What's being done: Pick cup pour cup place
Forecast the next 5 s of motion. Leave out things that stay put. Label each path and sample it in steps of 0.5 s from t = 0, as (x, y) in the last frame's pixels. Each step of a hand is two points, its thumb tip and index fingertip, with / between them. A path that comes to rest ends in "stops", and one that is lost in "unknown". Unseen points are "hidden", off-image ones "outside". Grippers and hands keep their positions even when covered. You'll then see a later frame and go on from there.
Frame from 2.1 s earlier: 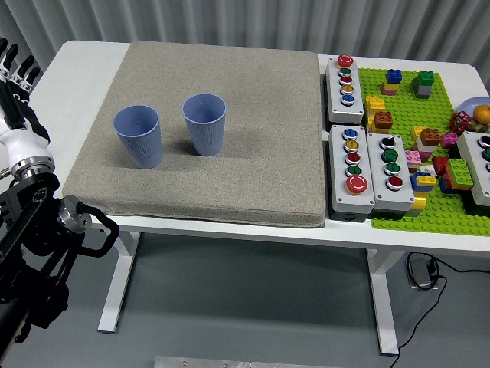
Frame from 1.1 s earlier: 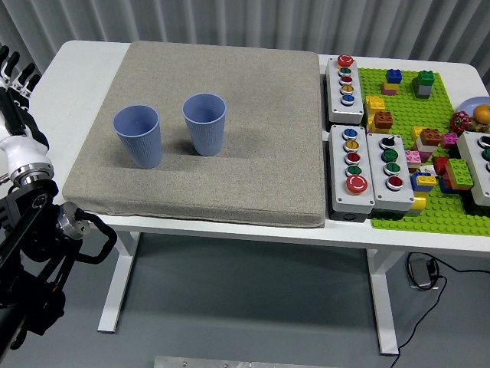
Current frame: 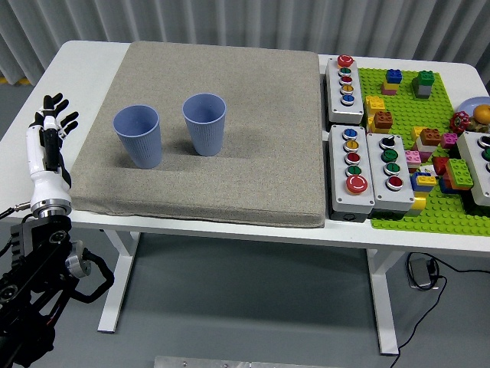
left robot hand: (47, 97)/(59, 96) (121, 128)/(81, 102) (137, 154)/(96, 120) (146, 154)/(108, 118) (154, 149)/(117, 113) (162, 142)/(126, 108) (164, 140)/(128, 106) (163, 140)/(125, 106) (160, 140)/(121, 104) (159, 136)/(122, 106) (159, 138)/(124, 112)

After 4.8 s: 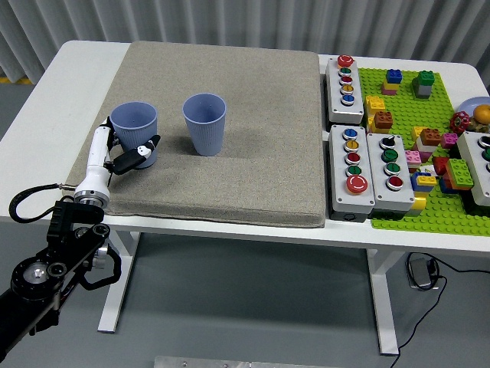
blue ribbed cup: (136, 133) (136, 132) (135, 121) (143, 96) (151, 85) (159, 81) (168, 80) (169, 84) (172, 83) stops
left robot hand: (158, 137)/(123, 111) (159, 136)/(124, 112) (158, 128)/(122, 102) (165, 115)/(131, 73) (171, 107)/(143, 60) (176, 105)/(160, 53) (181, 106)/(174, 53) (181, 109)/(178, 58) (182, 107)/(183, 57) stops

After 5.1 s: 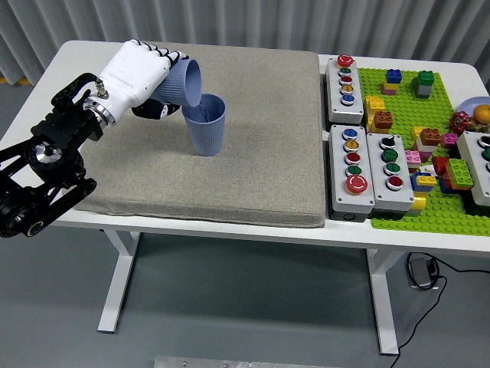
blue ribbed cup: (173, 81) (171, 86) (171, 88) (171, 81) (170, 76) (152, 67) (117, 63) (106, 82) (116, 103) (128, 121) (131, 138)
left robot hand: (181, 105)/(187, 57) (178, 109)/(185, 62) (178, 110)/(186, 64) (176, 104)/(186, 56) (175, 99)/(183, 50) (165, 89)/(156, 40) (143, 72)/(98, 41) (131, 84)/(81, 70) (140, 103)/(92, 99) (150, 121)/(105, 116) (152, 137)/(110, 125)

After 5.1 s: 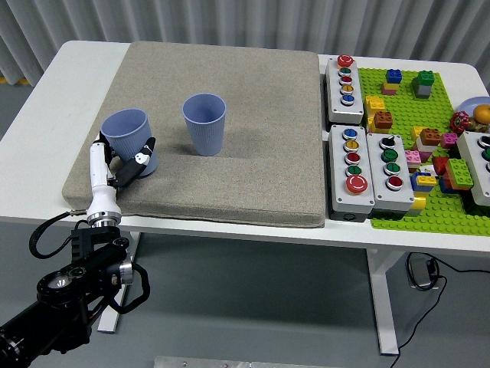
blue ribbed cup: (131, 141) (132, 148) (134, 146) (136, 149) (138, 149) (143, 153) stops
left robot hand: (152, 140)/(111, 127) (154, 148)/(113, 136) (157, 148)/(116, 135) (159, 152)/(118, 137) (162, 152)/(119, 135) (166, 158)/(122, 131) (167, 161)/(123, 128) (166, 163)/(121, 123) (159, 170)/(112, 128) (150, 180)/(105, 136) (146, 182)/(101, 137)

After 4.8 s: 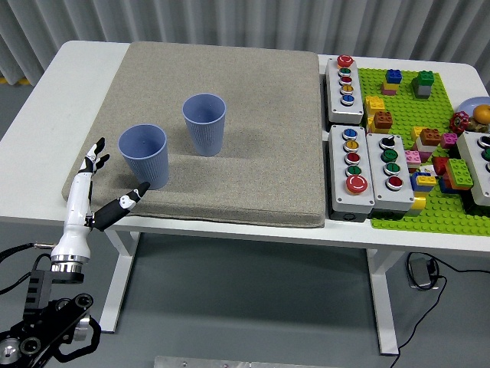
left robot hand: (147, 184)/(103, 140) (146, 177)/(100, 131) (147, 165)/(99, 117) (129, 125)/(75, 75) (72, 80)/(52, 60) (25, 53)/(32, 51) (4, 46)/(14, 43) (0, 51)/(2, 47) (0, 55)/(3, 49) (0, 64)/(1, 53) (0, 51)/(1, 40)

